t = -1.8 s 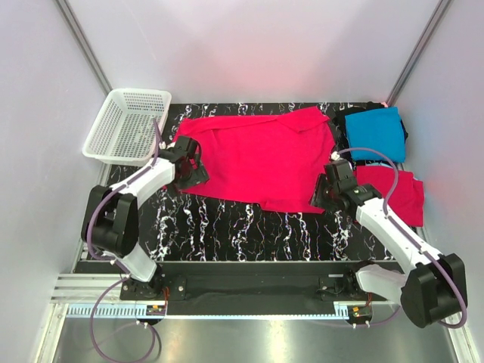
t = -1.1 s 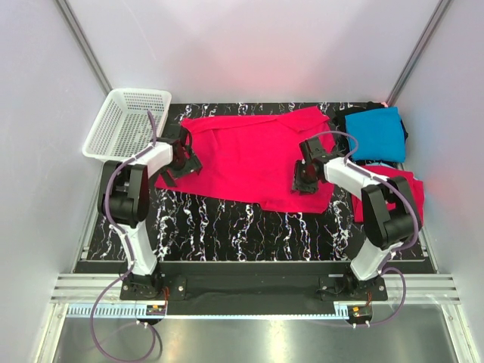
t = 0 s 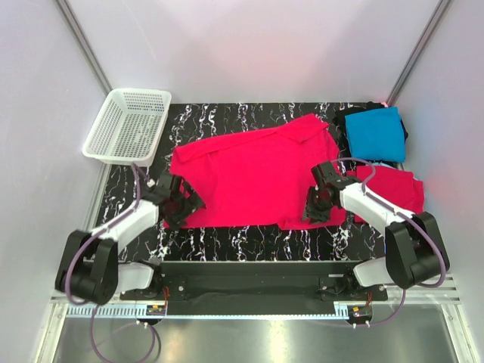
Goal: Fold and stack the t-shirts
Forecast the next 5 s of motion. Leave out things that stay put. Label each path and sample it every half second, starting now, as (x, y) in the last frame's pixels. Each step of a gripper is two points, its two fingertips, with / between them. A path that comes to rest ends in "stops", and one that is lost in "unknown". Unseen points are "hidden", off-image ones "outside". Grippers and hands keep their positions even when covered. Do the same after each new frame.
red t-shirt: (259, 178) (259, 184) (259, 184) (257, 191) (254, 198) stops
robot's left gripper: (188, 226)/(206, 210) (176, 221)/(199, 208) (181, 222)/(204, 213) (179, 226)/(201, 215) (162, 240)/(185, 229) (161, 206)/(185, 192) (165, 195)/(184, 181) (177, 179)/(187, 171) (174, 179)/(184, 172) (177, 177)/(179, 176) (175, 167)/(175, 167)
robot's right gripper: (302, 220)/(310, 223) (304, 203)/(312, 205) (300, 199)/(306, 200) (290, 211)/(296, 212) (309, 226)/(315, 227) (307, 187)/(316, 189) (299, 176)/(312, 178) (296, 176)/(308, 177) (297, 183)/(308, 184) (298, 183)/(309, 184) (302, 163)/(311, 165)

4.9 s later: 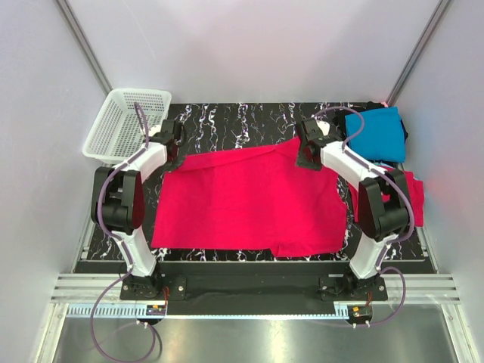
robot's left gripper: (175, 169)/(176, 169) (176, 168)/(176, 168) (178, 165)/(178, 165) (179, 164)/(179, 164) (179, 164)/(179, 164) (179, 165)/(179, 165) (178, 157)/(178, 157) (174, 158)/(174, 158) (168, 175)/(168, 175) (159, 188)/(173, 178) (175, 181)/(189, 172)
robot's right gripper: (302, 166)/(312, 167) (315, 141)/(326, 144) (322, 138)/(331, 141) (328, 138)/(336, 141) (325, 144)/(333, 148) (327, 146)/(327, 146) (334, 136)/(334, 136) (336, 141)/(336, 141) (334, 158)/(334, 158) (332, 175)/(340, 178) (320, 171)/(327, 173)

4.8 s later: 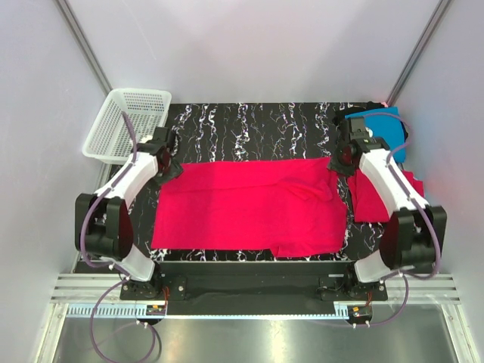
red t-shirt: (253, 206) (252, 203) (251, 201) (251, 189) (252, 178) stops
robot's left gripper: (162, 189)/(176, 179) (184, 188)/(198, 181) (188, 186)/(202, 179) (191, 171)/(203, 164) (189, 166)/(203, 158) (193, 169)/(208, 161) (201, 184)/(216, 175) stops
robot's right gripper: (330, 170)/(337, 173) (310, 174)/(317, 176) (303, 175)/(310, 177) (298, 153)/(305, 155) (304, 144)/(310, 145) (304, 155)/(309, 156) (298, 166)/(304, 167) (301, 166)/(308, 168) (301, 169)/(306, 170) (302, 168)/(302, 168) (291, 158)/(291, 158)

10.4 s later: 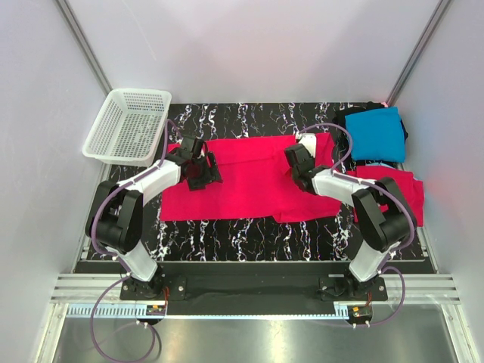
robot's right gripper: (303, 171)/(305, 171) (303, 175)/(308, 175) (300, 176)/(305, 176) (304, 176)/(304, 176) (312, 163)/(312, 163) (325, 164)/(328, 165) (301, 157)/(304, 159) (300, 167)/(302, 168) (285, 161)/(287, 162) (295, 146)/(296, 146) (298, 173)/(301, 176)

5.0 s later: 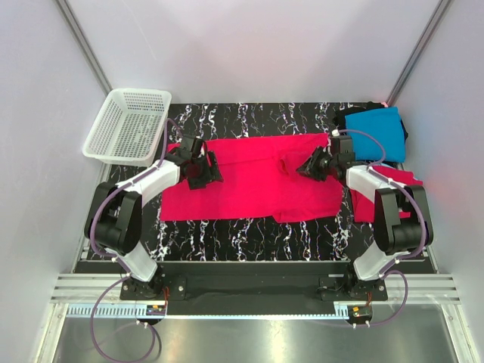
robot's left gripper: (208, 187)/(224, 181) (208, 187)/(224, 182) (207, 187)/(223, 181) (207, 187)/(223, 181) (207, 188)/(223, 182) (206, 199)/(222, 192) stops
robot's right gripper: (298, 171)/(301, 173) (296, 175)/(299, 178) (294, 175)/(298, 178) (294, 176)/(297, 179) (296, 176)/(296, 176) (308, 161)/(308, 161) (326, 163)/(326, 163) (321, 173)/(328, 176) (297, 172)/(304, 175) (283, 163)/(290, 166) (280, 175)/(287, 177)

